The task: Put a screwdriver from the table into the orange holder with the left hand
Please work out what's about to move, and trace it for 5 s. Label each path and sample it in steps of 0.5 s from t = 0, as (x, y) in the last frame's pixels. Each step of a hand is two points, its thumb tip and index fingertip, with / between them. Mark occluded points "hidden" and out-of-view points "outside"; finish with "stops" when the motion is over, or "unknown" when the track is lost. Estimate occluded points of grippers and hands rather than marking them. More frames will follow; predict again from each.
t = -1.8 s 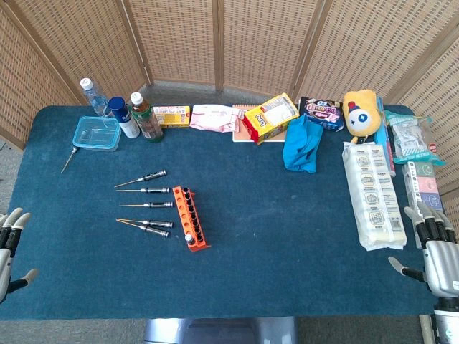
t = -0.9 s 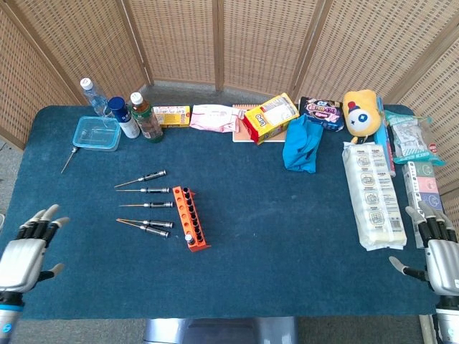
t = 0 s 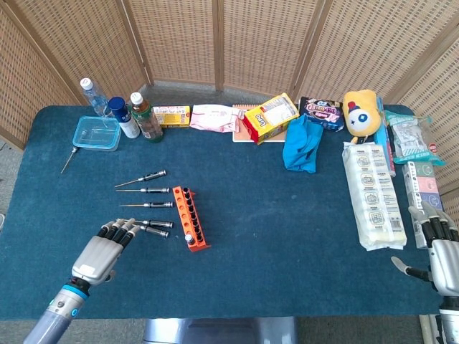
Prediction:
left robot hand: (115, 272)/(138, 228) (130, 272)/(152, 234) (131, 262)/(152, 229) (138, 252)/(155, 225) (143, 248)/(160, 223) (146, 247)/(163, 224) (147, 248)/(163, 227) (149, 249)/(166, 229) (152, 250)/(169, 230) (152, 252)/(169, 233) (147, 253)/(163, 235)

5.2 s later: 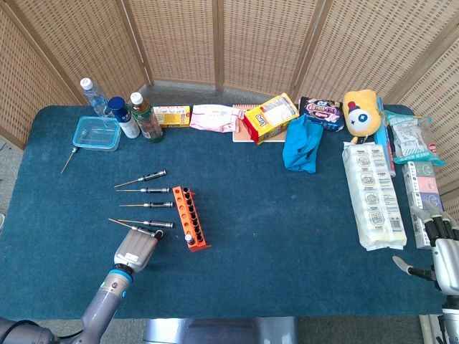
left robot hand: (143, 252)/(159, 235) (133, 258)/(148, 242) (134, 250)/(150, 229) (133, 247)/(146, 234) (139, 244)/(151, 231) (138, 242)/(149, 230) (142, 242)/(152, 230) (143, 242)/(152, 232) (143, 242)/(151, 234) (142, 242)/(151, 234) (131, 239)/(140, 231)

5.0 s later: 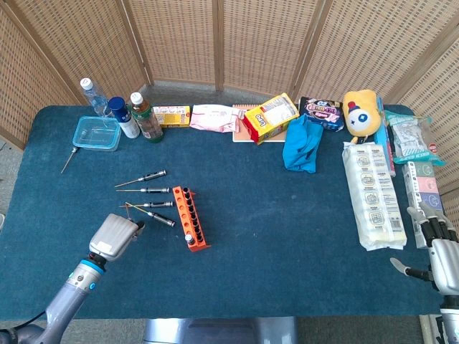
black-handled screwdriver: (131, 224) (123, 221) (123, 216) (136, 214) (153, 216) (167, 225) (167, 225) (169, 227) (171, 229) (173, 229) (177, 230)
left robot hand: (131, 239)/(140, 231) (120, 235)/(131, 224) (116, 228)/(127, 219) (128, 224)/(137, 217) (138, 224)/(146, 216) (150, 231)/(157, 224) (150, 230)/(157, 223) (153, 231)/(160, 224) (157, 232)/(163, 225) (160, 232)/(167, 225) (166, 232)/(172, 225)

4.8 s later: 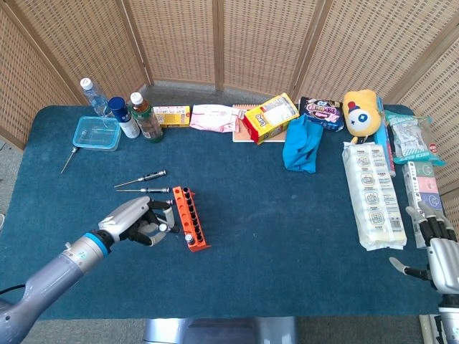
black-handled screwdriver: (176, 231) (179, 229) (181, 229) (184, 230) (187, 230) (190, 230) (190, 229) (191, 231) stops
left robot hand: (164, 233)/(171, 226) (168, 231)/(175, 223) (171, 230)/(178, 223) (175, 231)/(182, 224) (179, 231)/(187, 224) (182, 230)/(190, 223) (182, 229)/(190, 222) (184, 231)/(193, 224) (182, 231)/(191, 223) stops

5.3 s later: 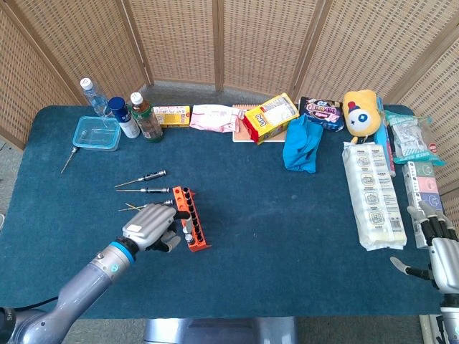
left robot hand: (179, 239)/(189, 231) (176, 237)/(186, 230) (174, 233)/(182, 228) (174, 232)/(183, 227) (175, 231)/(185, 225) (178, 230)/(187, 221) (181, 230)/(191, 221) (182, 229)/(191, 221) (165, 225)/(177, 207) (123, 223)/(136, 184) (61, 240)/(64, 183)

